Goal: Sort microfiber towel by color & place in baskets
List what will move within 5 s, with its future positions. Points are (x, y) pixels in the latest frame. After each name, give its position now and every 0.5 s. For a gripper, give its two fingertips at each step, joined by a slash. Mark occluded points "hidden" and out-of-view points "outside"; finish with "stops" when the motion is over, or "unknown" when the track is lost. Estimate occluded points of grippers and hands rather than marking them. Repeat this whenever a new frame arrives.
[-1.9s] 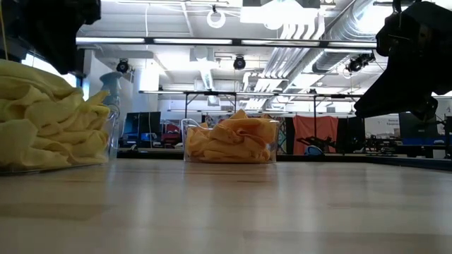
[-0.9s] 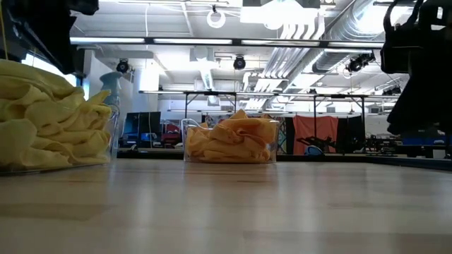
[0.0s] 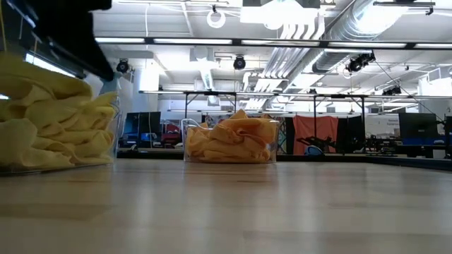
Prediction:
yellow microfiber towel: hidden hidden (445, 171) (376, 140) (301, 64) (309, 67) (294, 78) (212, 49) (134, 37) (90, 38) (62, 56)
robot's left gripper: (112, 65)/(113, 62) (129, 48)/(129, 42) (149, 27)/(149, 18) (197, 7)/outside (252, 7)/outside (290, 28)/(299, 14) (285, 29)/(285, 29) outside outside outside outside
robot's right gripper: outside outside outside (360, 131)/(360, 131) (291, 38)/(291, 38) (289, 36)/(289, 36) (305, 58)/(306, 57) (343, 84)/(351, 84) (390, 114)/(391, 119) (379, 93)/(379, 93) (369, 103)/(369, 104)

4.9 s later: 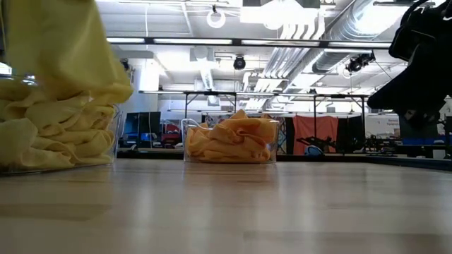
yellow microfiber towel: (64, 51) (54, 76) (56, 86) (59, 96) (62, 98) (66, 90) (66, 90) (66, 90) (62, 95) stops
clear basket of yellow towels: (54, 124) (55, 125) (58, 126) (62, 127) (64, 127) (65, 126) (65, 126) (65, 126) (63, 127) stops
robot's left gripper: outside (20, 43)/(20, 43) (23, 75)/(23, 75) (44, 117)/(45, 117) (37, 123)/(44, 122) (32, 78)/(40, 77) (86, 44)/(91, 38) (83, 76)/(78, 73) (61, 142)/(56, 141) (62, 96)/(59, 94) (102, 68)/(99, 65)
robot's right gripper: (369, 103)/(369, 104) (364, 102)/(364, 102) (359, 102)/(359, 102) (360, 105)/(360, 105) (362, 112)/(362, 112) (365, 115)/(364, 115) (365, 118)/(365, 118) (366, 119)/(366, 120) (367, 122)/(367, 122) (368, 124)/(368, 124) (369, 126)/(368, 126)

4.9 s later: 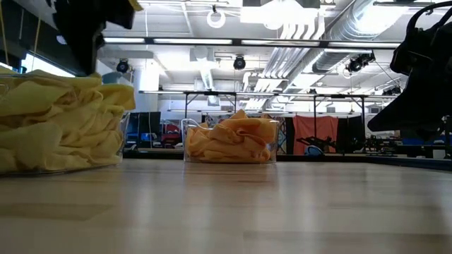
robot's left gripper: (92, 67)/(90, 63) (91, 110)/(85, 109) (83, 119)/(78, 118) (95, 73)/(92, 64) (99, 42)/(98, 41) (121, 13)/(121, 13) (107, 23)/(107, 23) (108, 33)/(108, 33) (108, 42)/(108, 42) stops
robot's right gripper: (369, 126)/(369, 127) (370, 130)/(370, 130) (368, 129)/(368, 129) (368, 130)/(368, 130) (368, 130)/(368, 130) (368, 130)/(368, 130) (368, 130)/(368, 130) (370, 133)/(370, 133) (357, 129)/(357, 129) (309, 113)/(309, 113) (326, 93)/(326, 93)

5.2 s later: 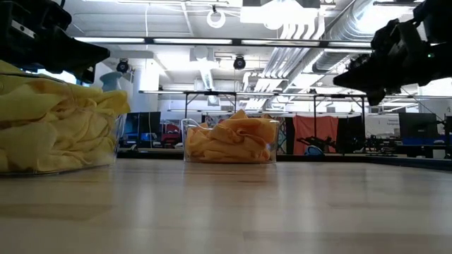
robot's right gripper: (333, 81)/(333, 81) (349, 65)/(349, 65) stops

